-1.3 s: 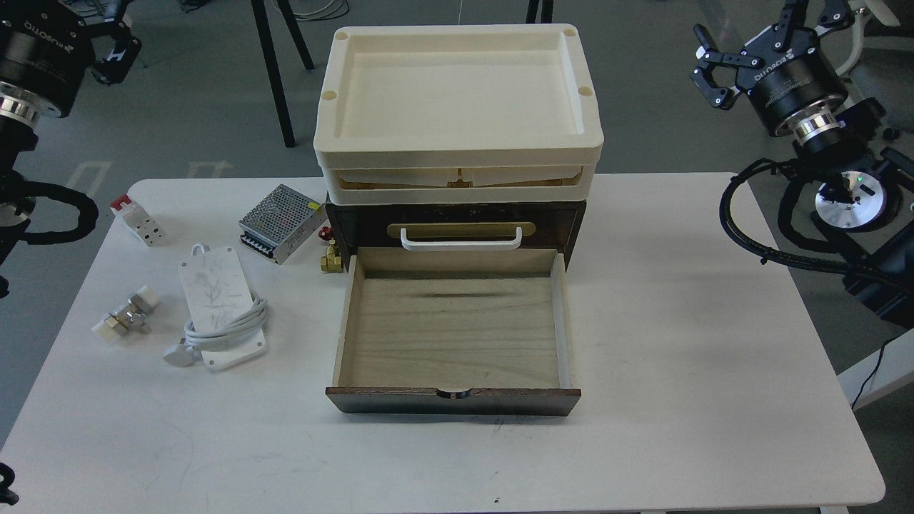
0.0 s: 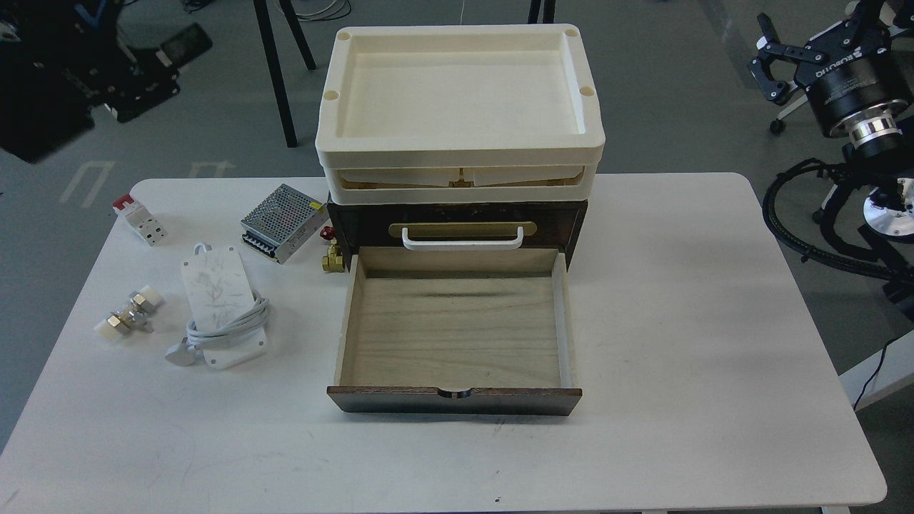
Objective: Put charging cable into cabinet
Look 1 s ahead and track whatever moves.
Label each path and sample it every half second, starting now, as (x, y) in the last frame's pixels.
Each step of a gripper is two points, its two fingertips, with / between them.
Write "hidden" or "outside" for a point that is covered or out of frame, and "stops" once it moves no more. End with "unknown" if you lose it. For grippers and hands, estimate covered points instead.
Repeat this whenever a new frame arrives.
robot's left gripper: outside/(200, 29) (220, 311)/(183, 263) (227, 340)/(192, 301)
robot's right gripper: outside/(770, 13) outside/(807, 25) outside/(808, 31)

